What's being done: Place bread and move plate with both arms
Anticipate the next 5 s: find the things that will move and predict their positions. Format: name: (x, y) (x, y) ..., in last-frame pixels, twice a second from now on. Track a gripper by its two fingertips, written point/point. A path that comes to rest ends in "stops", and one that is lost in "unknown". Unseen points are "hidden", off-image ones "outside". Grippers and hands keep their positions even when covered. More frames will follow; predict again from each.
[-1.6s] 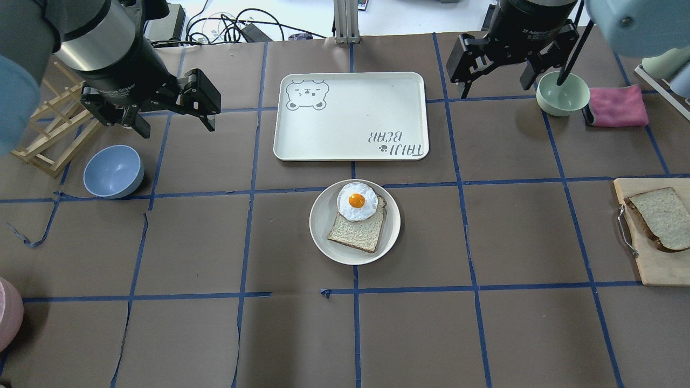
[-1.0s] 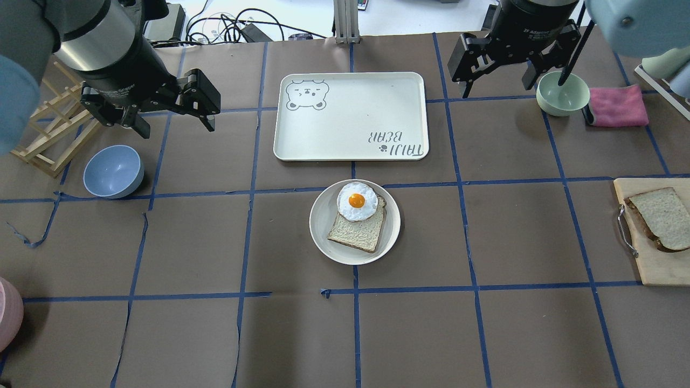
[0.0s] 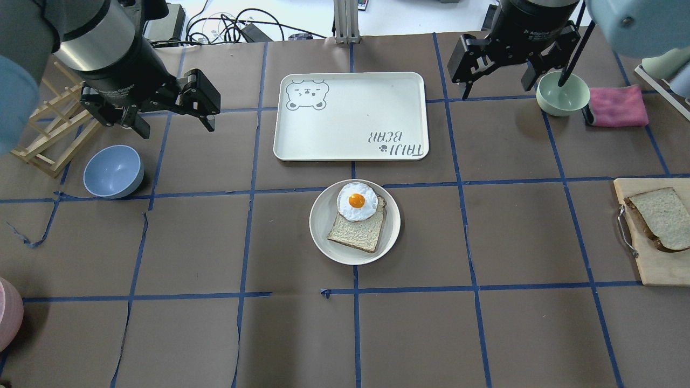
robot's right gripper: (465, 94)/(523, 87) (464, 94)/(522, 87) (465, 94)/(523, 87) (465, 94)/(523, 86) (465, 94)/(523, 86) (465, 94)/(523, 87) (465, 94)/(523, 87) (494, 91)/(549, 84) (600, 120)/(643, 112) (671, 161)/outside (689, 193)/outside

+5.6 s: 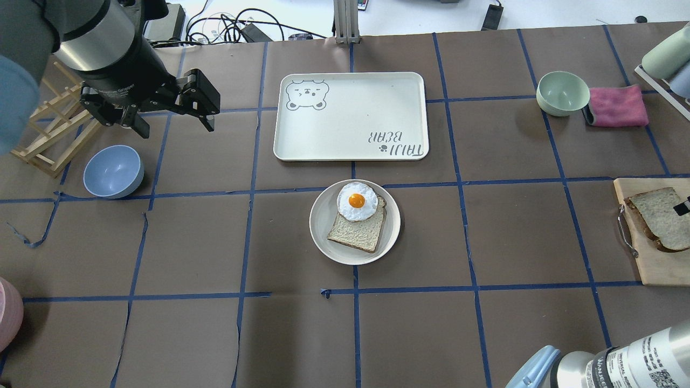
bread slice with dark rounded crust: (662, 219) (662, 219) (662, 219) (661, 219) (663, 218) (668, 207) (606, 173) (545, 140) (437, 150) (370, 183) (357, 205)
robot's right gripper: (682, 209)/outside (684, 217)/outside (682, 218)/outside (688, 218)/outside outside outside outside (600, 127)/(602, 127) (444, 139)/(445, 139) (389, 180)/(390, 180) (377, 212)/(378, 212)

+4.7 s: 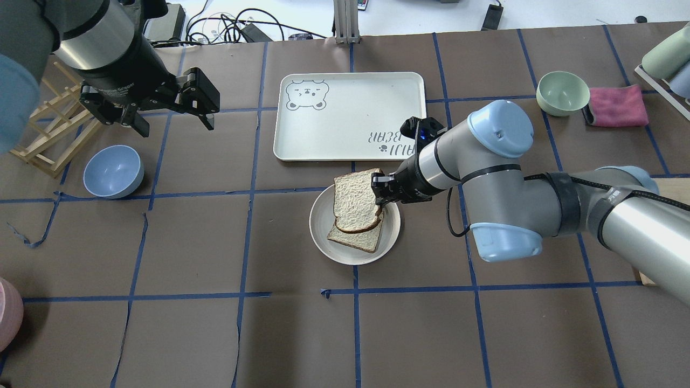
bread slice with dark rounded crust: (357, 200) (357, 209) (357, 218) (357, 221) (357, 221) (357, 221) (357, 221) (357, 221) (357, 221) (356, 216) (354, 192)
round white plate: (355, 222) (355, 222) (355, 222) (355, 222) (355, 222) (355, 222) (355, 222) (355, 222) (355, 222) (353, 217) (352, 193)
square bread slice: (358, 224) (358, 224) (358, 224) (358, 224) (358, 224) (358, 224) (358, 224) (358, 224) (358, 224) (357, 219) (355, 195)
fried egg: hidden hidden (357, 202) (357, 202) (357, 202) (357, 202) (357, 202) (357, 202) (357, 202) (355, 197) (352, 173)
robot's left gripper: (150, 131)/(209, 124) (150, 131)/(209, 124) (150, 131)/(209, 124) (150, 131)/(209, 125) (154, 134)/(213, 127) (201, 163)/(252, 153) (250, 207)/(292, 191) (281, 239)/(317, 221) (295, 246)/(324, 230) (311, 236)/(315, 233) (306, 215)/(308, 214)
robot's right gripper: (379, 199)/(380, 199) (374, 218)/(375, 218) (376, 199)/(389, 202) (369, 152)/(407, 161) (408, 95)/(455, 93) (452, 91)/(509, 82) (458, 87)/(515, 77) (463, 87)/(521, 78) stops

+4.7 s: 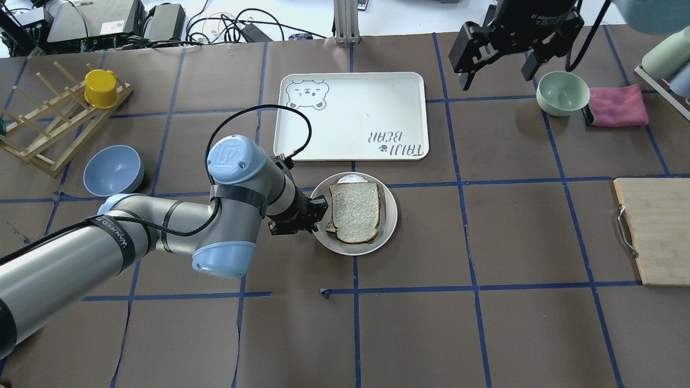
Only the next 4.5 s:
bread slice with dark rounded crust: (355, 212) (354, 172) (353, 131) (353, 97) (352, 105) stops
round white plate: (353, 213) (351, 173) (350, 132) (349, 98) (350, 108) stops
square bread slice: (356, 216) (354, 175) (353, 135) (352, 101) (352, 110) stops
fried egg: (354, 193) (351, 154) (348, 114) (346, 80) hidden hidden hidden hidden hidden hidden
robot's left gripper: (311, 228)/(313, 227) (299, 189)/(301, 188) (304, 134)/(306, 133) (312, 113)/(313, 112) (308, 119)/(318, 112) (284, 115)/(318, 89) (225, 125)/(275, 106) (155, 124)/(212, 128) (144, 118)/(201, 119) (146, 118)/(204, 117)

